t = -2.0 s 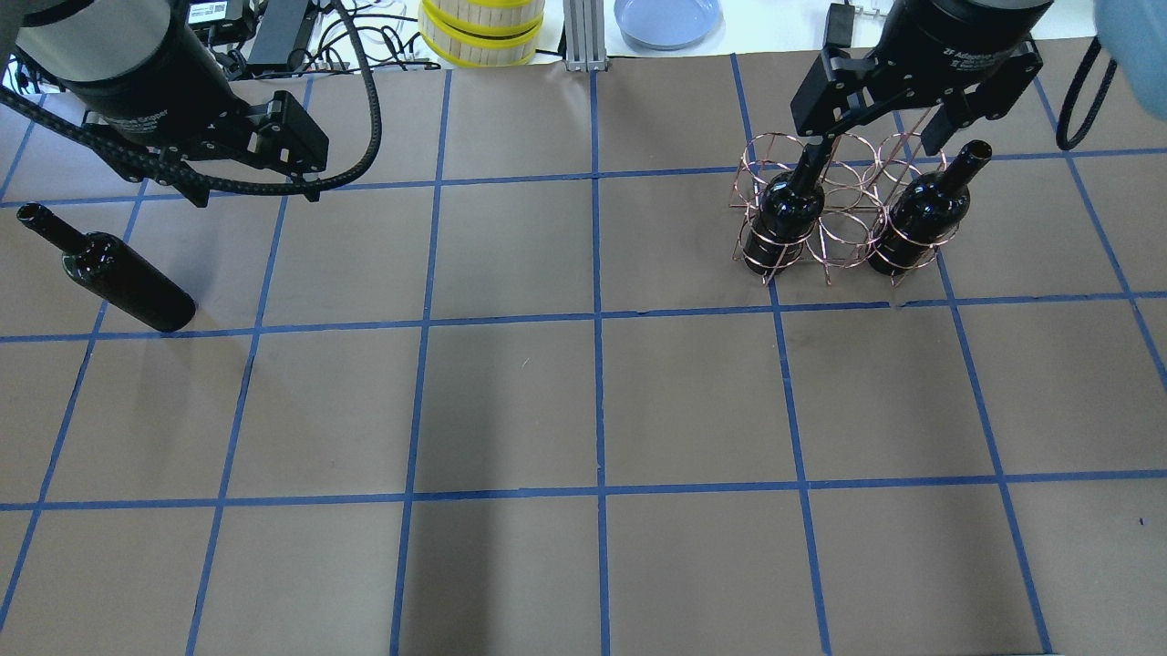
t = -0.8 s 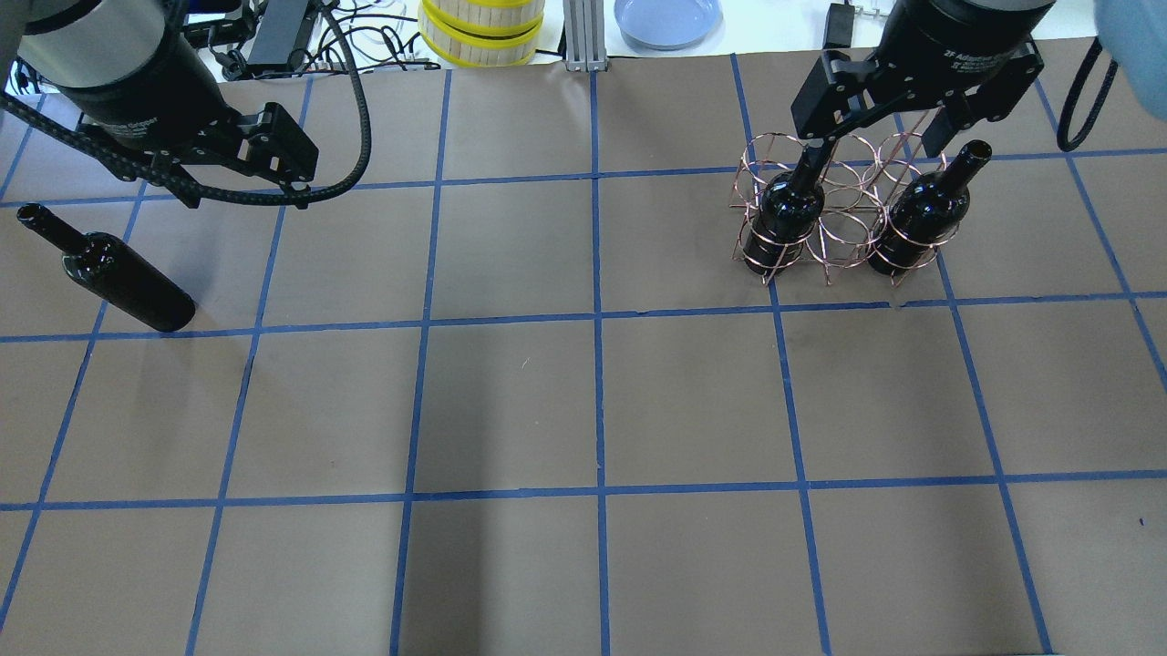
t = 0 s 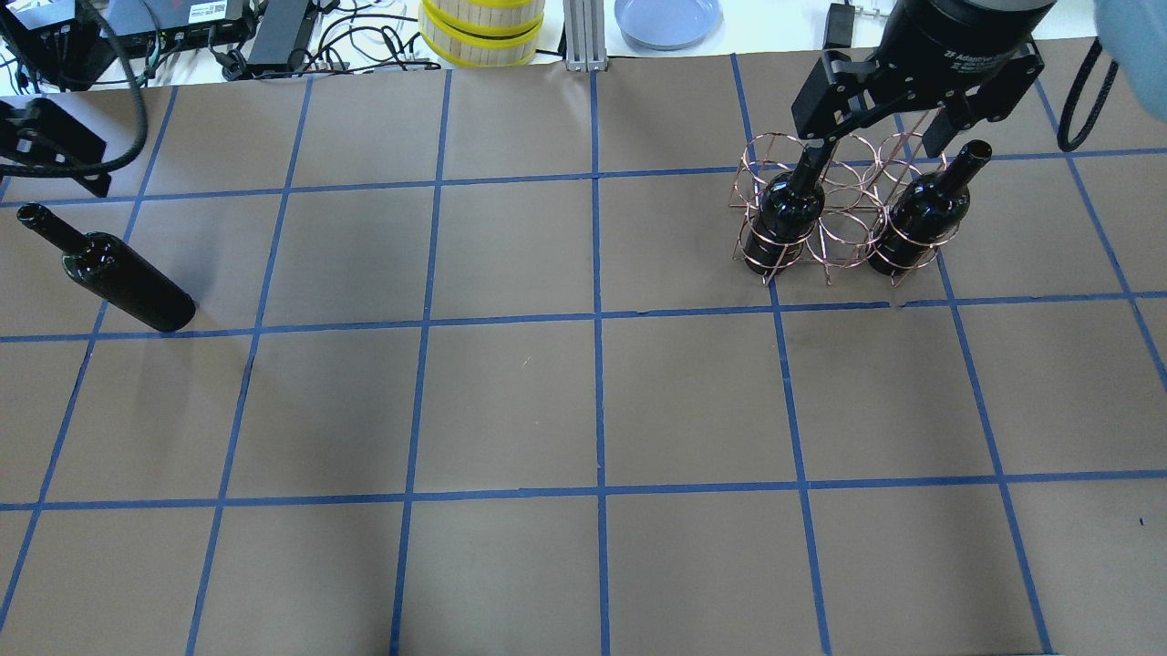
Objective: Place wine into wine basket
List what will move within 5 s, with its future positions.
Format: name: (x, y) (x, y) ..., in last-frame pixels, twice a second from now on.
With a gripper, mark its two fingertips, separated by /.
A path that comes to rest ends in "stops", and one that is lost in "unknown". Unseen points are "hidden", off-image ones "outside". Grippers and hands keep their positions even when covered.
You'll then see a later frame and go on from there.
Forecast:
dark wine bottle: (119, 275) (119, 275) (119, 275) (119, 275) (120, 272) (125, 263) (131, 255) (241, 271) (366, 299) (460, 364) (471, 415)
robot's left gripper: outside/(99, 191) outside/(12, 199) outside/(51, 214) (16, 223)/(81, 230) (33, 232)/(91, 238) (54, 236)/(77, 238) (61, 217)/(85, 220) (172, 188)/(198, 192) (321, 252)/(349, 254) (434, 319)/(463, 323) (449, 371)/(478, 376)

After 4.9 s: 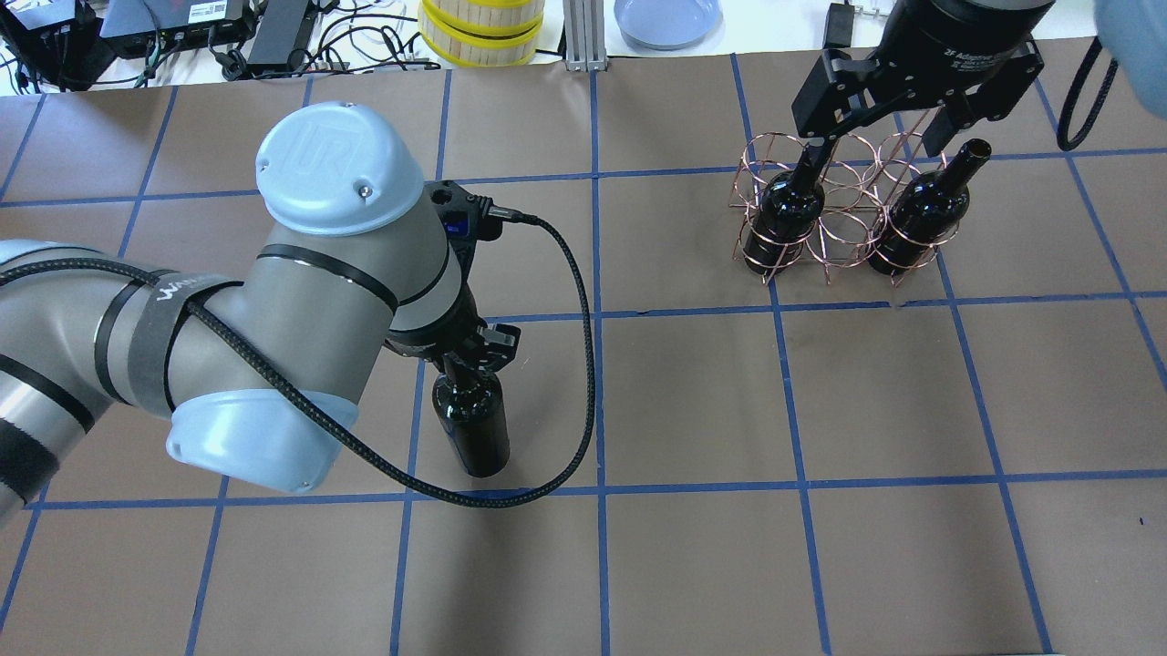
dark wine bottle: (469, 414) (478, 418) (485, 421) (487, 419) (488, 418) (488, 418) (486, 423) stops
robot's left gripper: (447, 366)/(477, 370) (460, 378)/(489, 383) (462, 372)/(491, 376) (464, 365)/(493, 369) (466, 368)/(494, 372) (465, 371)/(493, 375) (462, 376)/(490, 379) (461, 380)/(489, 384) (448, 376)/(501, 382) (436, 363)/(503, 369) (343, 278)/(433, 276)

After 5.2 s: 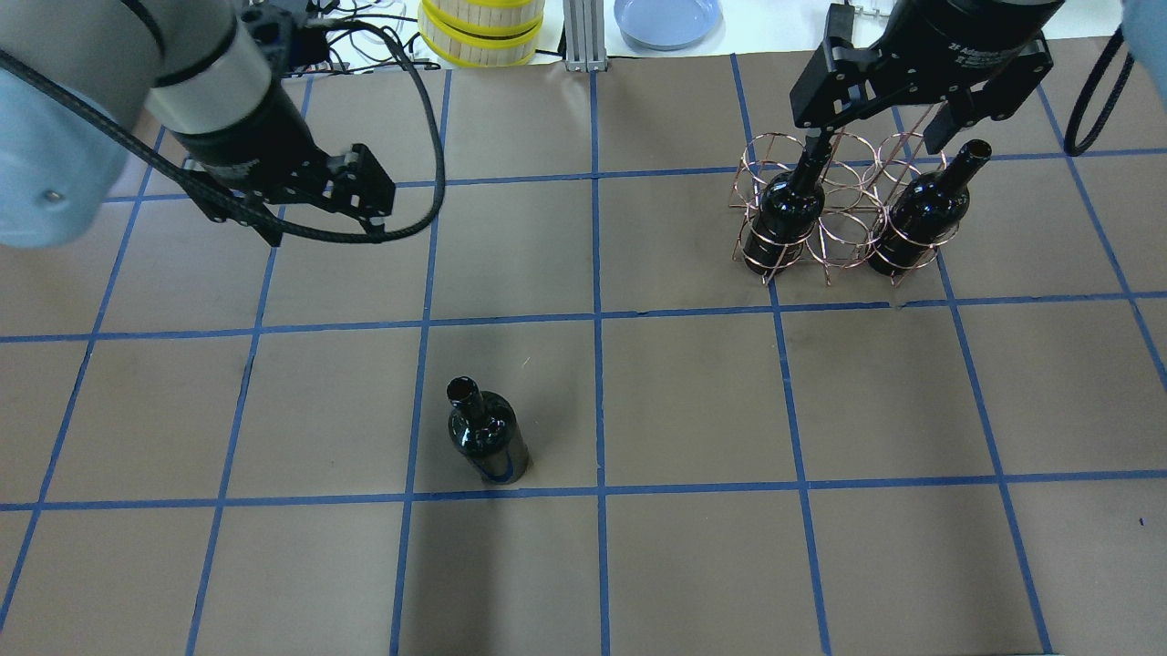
dark wine bottle: (485, 432) (483, 433) (483, 434) (483, 434) hidden hidden hidden hidden (518, 394) (606, 336) (747, 264)
robot's left gripper: (286, 245)/(379, 242) (88, 214)/(186, 206) outside/(100, 211) outside/(80, 218) outside/(87, 222) outside/(87, 222) outside/(87, 221) outside/(92, 221) (14, 222)/(121, 217) (57, 223)/(164, 217) (198, 226)/(307, 214)
robot's right gripper: (813, 150)/(923, 146) (688, 179)/(795, 185) (499, 247)/(597, 264) (418, 358)/(509, 369) (428, 393)/(514, 400) (432, 397)/(509, 403) (455, 403)/(489, 406) (456, 402)/(486, 406) (464, 390)/(495, 395) (593, 289)/(627, 297) (751, 199)/(788, 207)

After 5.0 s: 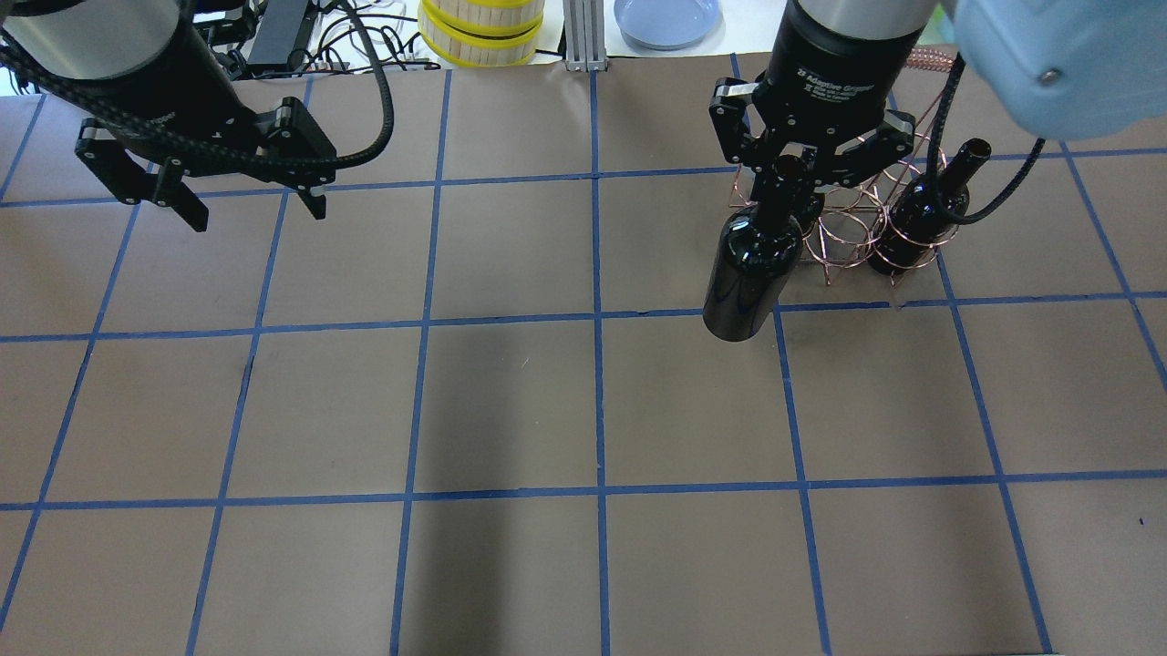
dark wine bottle: (757, 259) (823, 243) (881, 204) (900, 169) (896, 158) (895, 153) (891, 154) (886, 160) (875, 176) (862, 194) (856, 201)
robot's left gripper: (204, 226)/(313, 214) (242, 221)/(348, 210) (266, 215)/(371, 208) (257, 211)/(363, 204) (256, 213)/(361, 207) (256, 216)/(362, 210) stops
robot's right gripper: (756, 196)/(793, 205) (827, 174)/(865, 183) (924, 127)/(964, 134) (922, 88)/(959, 95) (922, 85)/(956, 91) (921, 83)/(955, 88) (918, 80)/(951, 86) (913, 84)/(946, 89) (901, 107)/(933, 112) (885, 130)/(914, 135) (878, 138)/(906, 143)

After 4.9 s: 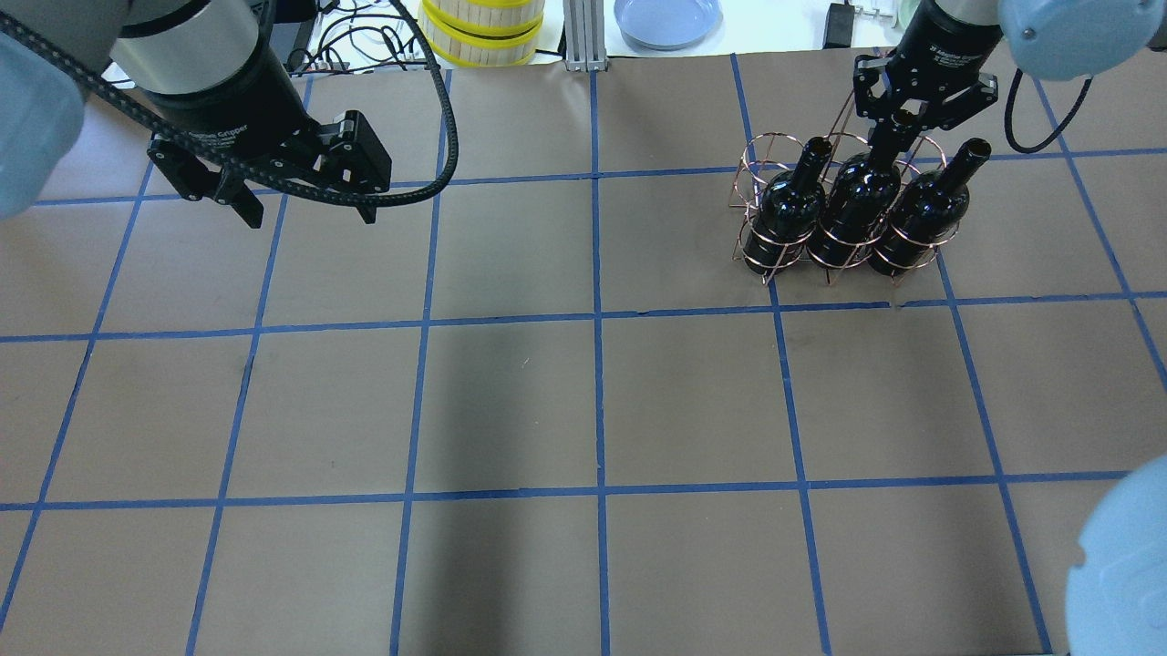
robot's right gripper: (878, 137)/(907, 142) (874, 140)/(904, 145) (851, 126)/(931, 138) (814, 117)/(910, 123) (722, 180)/(831, 171) (717, 182)/(827, 172) (768, 152)/(877, 150) (801, 133)/(916, 134) (801, 142)/(912, 146) (802, 143)/(909, 148) (815, 137)/(924, 144)

